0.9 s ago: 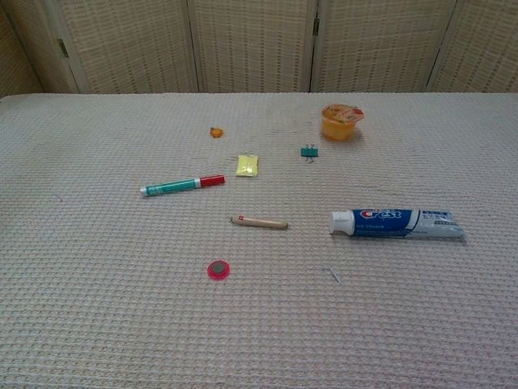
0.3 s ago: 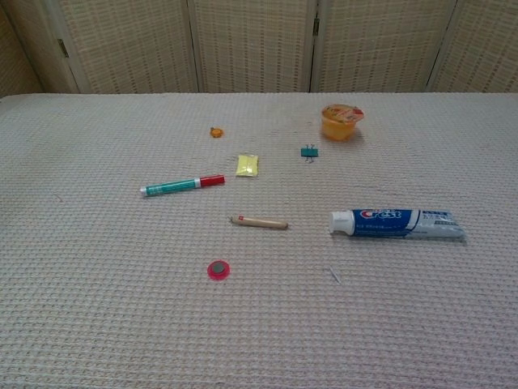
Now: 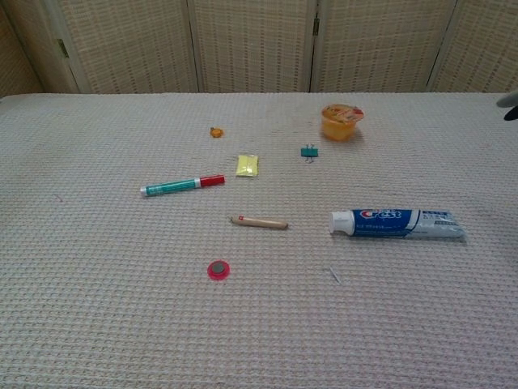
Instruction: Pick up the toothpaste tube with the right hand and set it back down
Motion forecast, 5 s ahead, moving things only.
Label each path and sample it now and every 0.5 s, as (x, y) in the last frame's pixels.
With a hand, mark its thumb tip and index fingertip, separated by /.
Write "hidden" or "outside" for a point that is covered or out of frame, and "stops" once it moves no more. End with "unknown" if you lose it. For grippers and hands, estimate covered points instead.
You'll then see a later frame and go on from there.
blue and white Crest toothpaste tube: (397, 224) (397, 224) (397, 224) (394, 224) (379, 218) (318, 185) (232, 160) (175, 153) (158, 154) (158, 155) (158, 160)
right robot hand: (516, 160)/(497, 104) (433, 219)/(389, 175) (411, 233)/(377, 203) (400, 234)/(375, 209) (379, 226)/(358, 205) (319, 191)/(298, 167) (234, 164)/(217, 137) (176, 156)/(165, 130) (158, 157)/(150, 132) (158, 158)/(151, 132) (156, 163)/(149, 137)
left robot hand: outside outside outside outside outside outside (30, 108)/(52, 16) (58, 117)/(81, 28) (79, 127)/(101, 44) (77, 133)/(96, 54) (78, 137)/(95, 60)

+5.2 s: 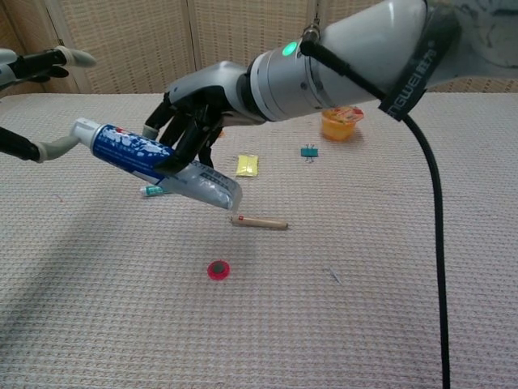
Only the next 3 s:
blue and white Crest toothpaste tube: (157, 164) (158, 178) (165, 183) (209, 179) (298, 182) (359, 192) (377, 201)
right robot hand: (154, 167)/(146, 141) (154, 180)/(147, 153) (161, 185)/(153, 158) (207, 181)/(193, 155) (297, 186)/(274, 164) (359, 197)/(335, 178) (380, 205)/(356, 187)
left robot hand: (79, 139)/(96, 62) (74, 130)/(99, 67) (59, 115)/(94, 67) (40, 125)/(70, 69) (12, 140)/(32, 72) (0, 145)/(12, 74) (0, 148)/(3, 75)

